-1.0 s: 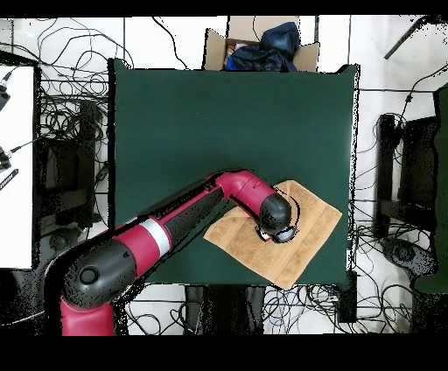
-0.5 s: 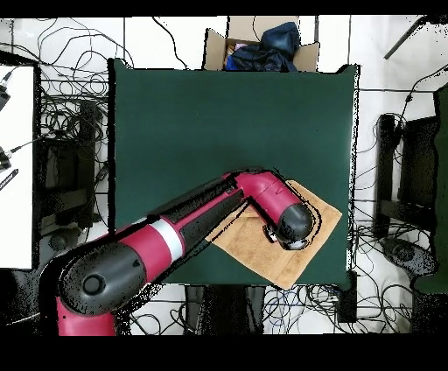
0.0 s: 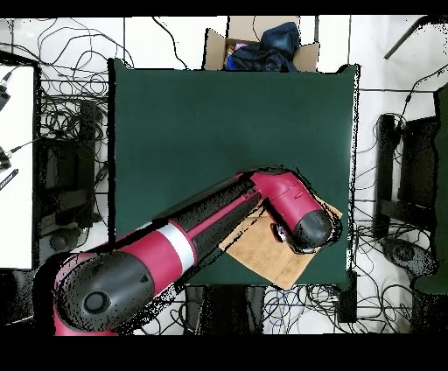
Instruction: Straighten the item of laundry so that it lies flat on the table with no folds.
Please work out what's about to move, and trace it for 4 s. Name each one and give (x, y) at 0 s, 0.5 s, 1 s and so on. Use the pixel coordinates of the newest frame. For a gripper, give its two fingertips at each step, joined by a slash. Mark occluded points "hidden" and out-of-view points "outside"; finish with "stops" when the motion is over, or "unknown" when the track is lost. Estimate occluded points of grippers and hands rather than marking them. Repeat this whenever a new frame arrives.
gripper: (288, 224)/(288, 224) (300, 214)/(300, 214) (306, 209)/(306, 209) (298, 209)/(298, 209) (294, 203)/(294, 203) (294, 207)/(294, 207) (292, 211)/(292, 211) (289, 209)/(289, 209) (290, 207)/(290, 207)

